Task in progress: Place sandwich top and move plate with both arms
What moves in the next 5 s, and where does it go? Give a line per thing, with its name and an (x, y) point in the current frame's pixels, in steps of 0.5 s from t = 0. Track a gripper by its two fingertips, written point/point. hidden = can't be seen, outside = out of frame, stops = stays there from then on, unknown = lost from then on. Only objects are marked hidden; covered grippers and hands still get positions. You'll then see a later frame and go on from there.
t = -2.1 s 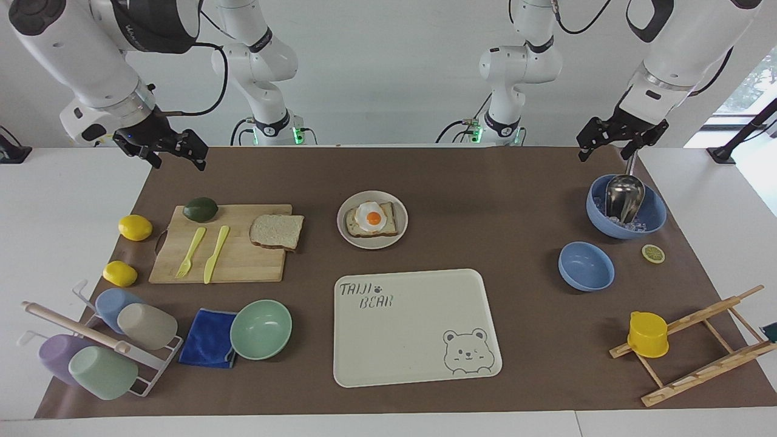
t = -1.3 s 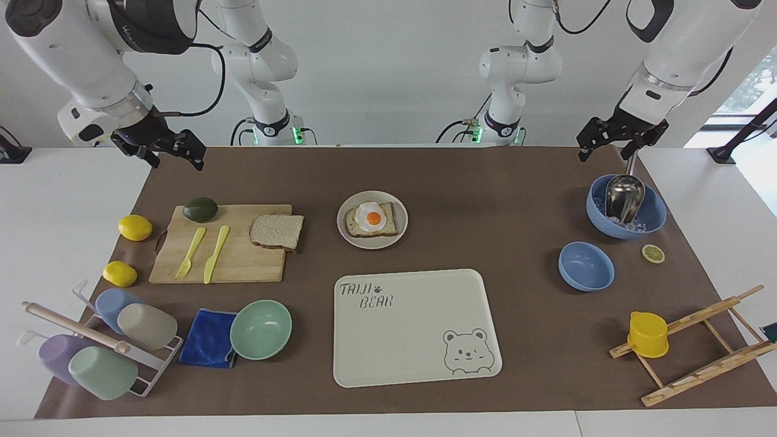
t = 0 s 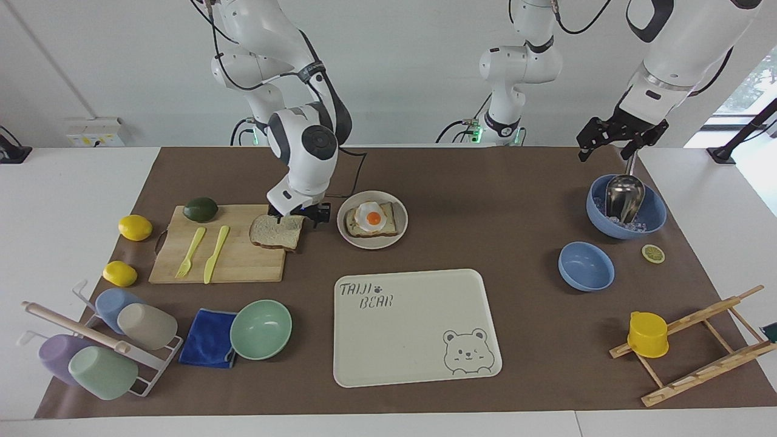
plain bread slice: (277, 231) (277, 231) (274, 232) (274, 232) (284, 227) (354, 210) (351, 214) (345, 212) (346, 215) (358, 215) (367, 214)
robot's right gripper: (280, 221)/(313, 226) (283, 227)/(315, 232) (274, 230)/(305, 235) (281, 232)/(295, 235) (291, 226)/(295, 227) (347, 201)/(347, 201) (337, 206)/(337, 206) (337, 203)/(337, 203) (342, 207)/(342, 207) (351, 211)/(364, 212) (367, 214)/(391, 214)

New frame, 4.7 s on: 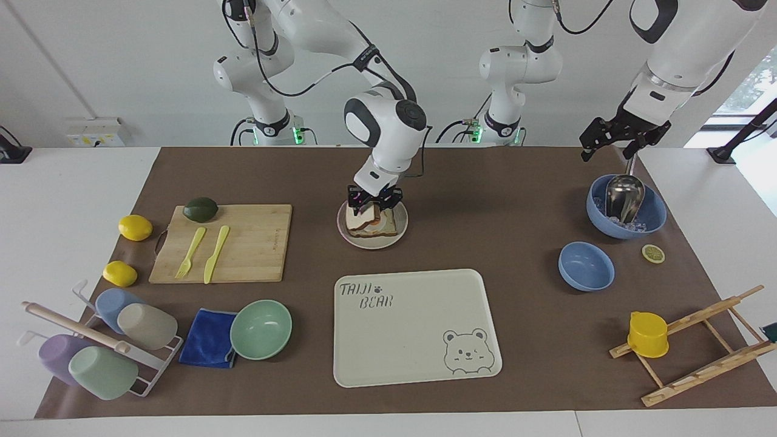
robot's left gripper: (587, 158)/(626, 155) (587, 158)/(626, 156) (586, 160)/(624, 157) (553, 178)/(588, 177) (490, 208)/(523, 208) (434, 228)/(463, 228) (412, 231)/(440, 231) (401, 224)/(430, 226) (393, 219)/(421, 221) (396, 221)/(421, 223) (401, 222)/(417, 223)
robot's right gripper: (355, 213)/(375, 214) (370, 211)/(397, 211) (335, 211)/(371, 212) (254, 171)/(294, 174) (204, 159)/(247, 161) (201, 155)/(244, 157) (179, 147)/(222, 150) (169, 150)/(213, 151) (158, 152)/(202, 152) (156, 160)/(200, 160) (159, 168)/(202, 169)

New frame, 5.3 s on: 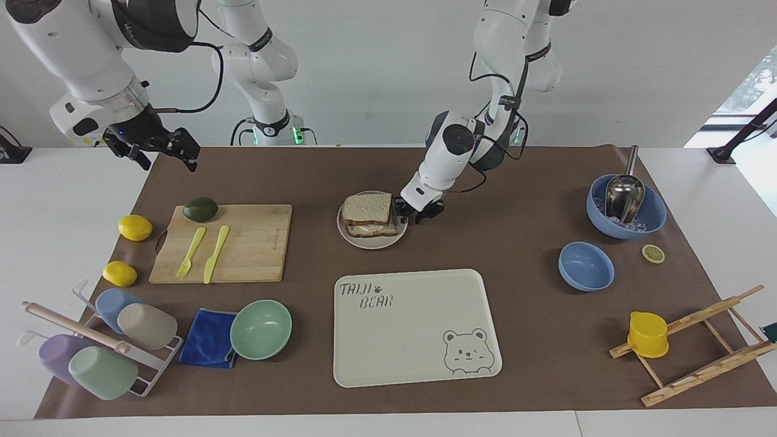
plain bread slice: (367, 209) (369, 210) (369, 214) (395, 231) (418, 252) (414, 298) (408, 310) stops
round white plate: (371, 220) (374, 221) (375, 225) (402, 241) (427, 262) (422, 308) (415, 320) stops
bread slice with fried egg: (371, 220) (374, 221) (375, 226) (402, 244) (427, 265) (422, 308) (414, 319) stops
robot's left gripper: (402, 220)/(415, 221) (406, 220)/(408, 220) (408, 219)/(409, 219) (446, 227)/(448, 227) (468, 261)/(469, 261) (459, 296)/(460, 295) (447, 301)/(448, 300) (462, 296)/(482, 287) (537, 249)/(566, 235) (582, 192)/(613, 181) (587, 155)/(624, 150)

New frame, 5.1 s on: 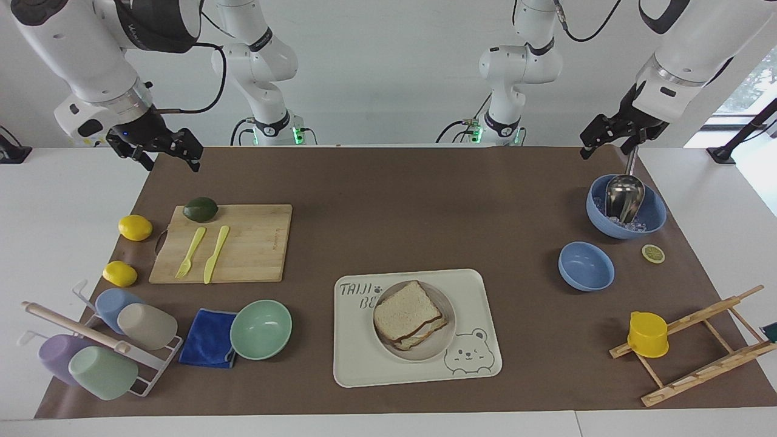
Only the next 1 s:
robot's left gripper: (584, 149)/(622, 146) (575, 162)/(612, 160) (582, 152)/(621, 151)

